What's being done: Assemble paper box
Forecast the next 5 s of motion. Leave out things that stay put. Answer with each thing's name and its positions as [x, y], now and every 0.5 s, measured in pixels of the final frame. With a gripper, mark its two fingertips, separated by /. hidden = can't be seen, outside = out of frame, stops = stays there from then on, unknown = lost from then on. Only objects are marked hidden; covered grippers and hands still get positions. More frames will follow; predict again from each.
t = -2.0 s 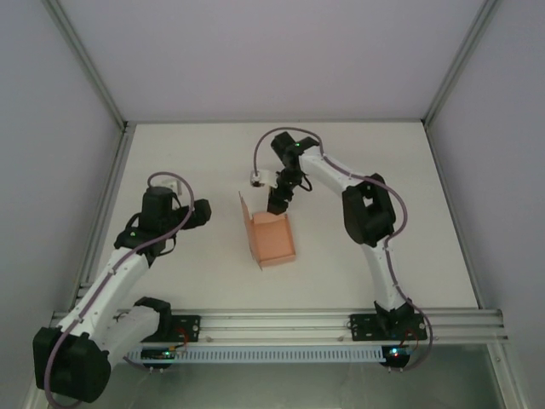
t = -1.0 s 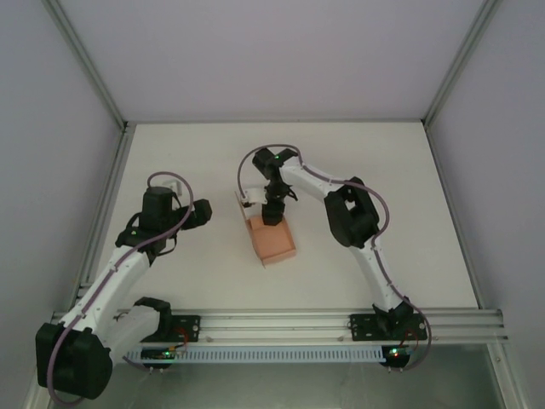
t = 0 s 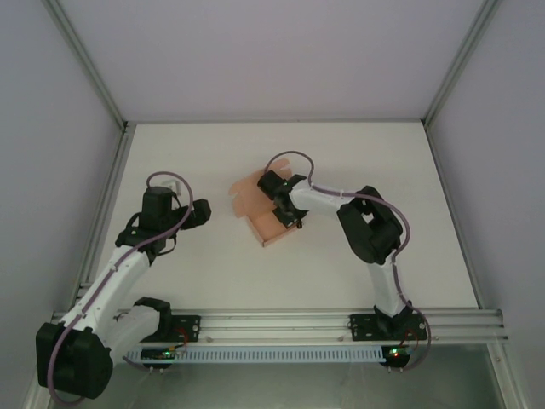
salmon-pink paper box: [267, 204] [272, 199] [284, 200] [283, 199] [284, 200] [284, 202] [290, 197] stops
robot's left gripper: [175, 209]/[203, 202] [173, 208]/[202, 201] [178, 207]/[206, 201] [186, 208]/[213, 204] [196, 211]/[222, 208] [199, 207]/[225, 204] [197, 205]/[224, 203] [196, 204]/[223, 202] [199, 201]/[226, 200] [211, 192]/[237, 195] [245, 162]/[264, 177]
robot's right gripper: [294, 215]/[295, 214] [298, 215]/[300, 214] [298, 218]/[307, 215] [299, 208]/[315, 206] [297, 212]/[307, 211] [304, 217]/[309, 216] [312, 216]/[313, 215] [312, 215]/[313, 215] [300, 215]/[312, 214] [303, 193]/[332, 191] [306, 172]/[327, 153]

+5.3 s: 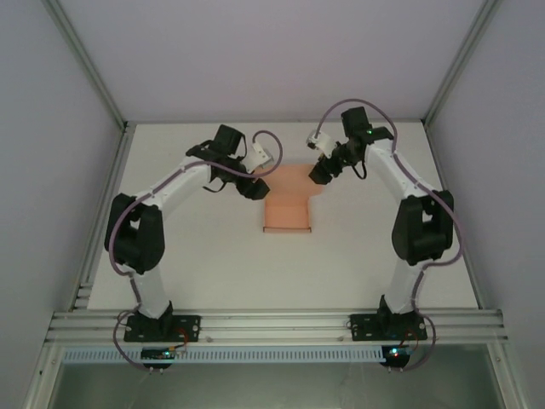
salmon-pink paper box: [287, 197] [286, 190] [286, 184] [286, 179] [287, 178] [284, 184] [282, 190] [278, 199] [274, 199] stops
robot's left gripper: [258, 174]/[269, 188] [260, 174]/[264, 180] [261, 174]/[261, 174] [264, 162]/[264, 162] [267, 165]/[267, 165] [269, 170]/[269, 170] [267, 186]/[270, 186] [258, 201]/[270, 203] [240, 199]/[268, 203] [239, 171]/[263, 167] [254, 192]/[265, 189]
robot's right gripper: [309, 174]/[318, 159] [316, 182]/[317, 179] [314, 178]/[314, 178] [306, 169]/[306, 169] [302, 163]/[302, 163] [302, 177]/[303, 177] [303, 187]/[303, 187] [299, 193]/[299, 193] [297, 194]/[297, 194] [294, 196]/[294, 196] [290, 212]/[296, 210]

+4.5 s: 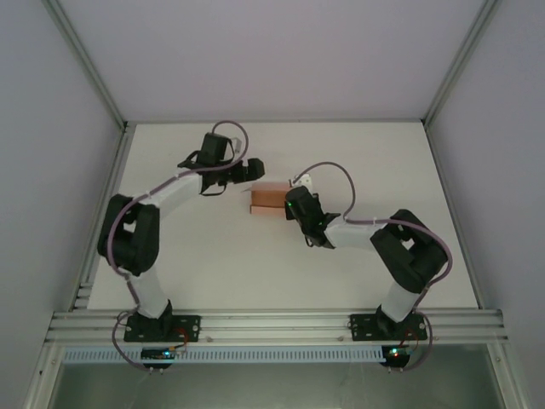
salmon-pink paper box: [270, 199] [273, 201] [275, 202] [275, 202] [273, 201] [275, 194] [291, 190] [304, 191] [302, 192] [295, 199] [277, 219]
robot's left gripper: [240, 172]/[263, 168] [254, 192]/[265, 190] [252, 197]/[263, 195] [257, 195]/[260, 194] [252, 197]/[254, 196] [248, 196]/[256, 191] [271, 175]/[290, 204] [277, 183]/[286, 208] [281, 187]/[285, 200] [270, 193]/[274, 205] [256, 222]/[259, 234]
robot's right gripper: [294, 196]/[294, 196] [290, 212]/[297, 210] [295, 225]/[321, 216] [300, 201]/[325, 205] [281, 192]/[294, 201] [281, 188]/[286, 193] [308, 176]/[313, 184] [312, 187]/[316, 198] [313, 183]/[317, 197] [334, 159]/[351, 179] [329, 165]/[353, 155]

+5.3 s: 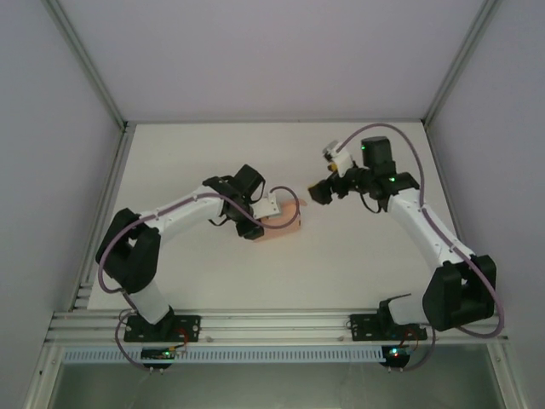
robot's left gripper: [258, 219]/[261, 230] [256, 216]/[259, 227] [255, 217]/[258, 227] [254, 216]/[258, 227] [255, 215]/[259, 225] [257, 213]/[260, 224] [256, 214]/[259, 224] [254, 192]/[267, 218] [229, 205]/[242, 216] [236, 211]/[239, 213] [246, 211]/[246, 211]
robot's right gripper: [308, 186]/[327, 166] [296, 202]/[303, 189] [293, 203]/[296, 197] [292, 200]/[292, 200] [292, 200]/[292, 200] [293, 198]/[293, 198] [293, 202]/[293, 202] [288, 206]/[288, 206] stops

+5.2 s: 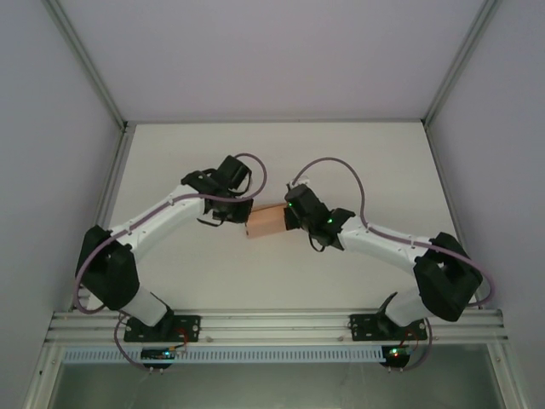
robot's left gripper: [246, 214]/[246, 214] [245, 209]/[245, 209] [242, 211]/[242, 211] [243, 212]/[243, 212] [244, 215]/[244, 215] [247, 213]/[247, 213] [249, 212]/[250, 213] [232, 210]/[260, 219] [235, 209]/[256, 208] [249, 216]/[252, 216] [250, 213]/[250, 213]
robot's right gripper: [290, 207]/[290, 207] [289, 208]/[289, 208] [288, 209]/[289, 209] [288, 208]/[288, 208] [288, 209]/[288, 209] [284, 201]/[305, 195] [290, 202]/[307, 200] [292, 206]/[306, 206] [291, 204]/[303, 205] [290, 207]/[299, 207] [293, 206]/[294, 206]

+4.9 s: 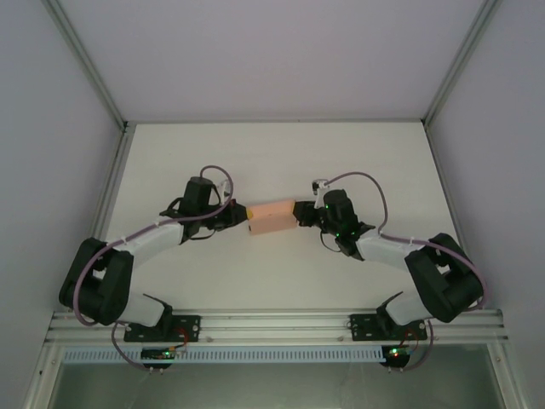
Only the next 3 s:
robot's left gripper: [250, 213]/[250, 213] [246, 211]/[253, 210] [221, 187]/[249, 187] [182, 200]/[213, 196] [176, 206]/[207, 201] [175, 210]/[206, 204] [159, 205]/[189, 197]
robot's right gripper: [293, 206]/[294, 206] [293, 203]/[294, 203] [280, 199]/[303, 190] [267, 219]/[270, 192] [272, 211]/[272, 199] [281, 230]/[283, 202] [302, 214]/[320, 188]

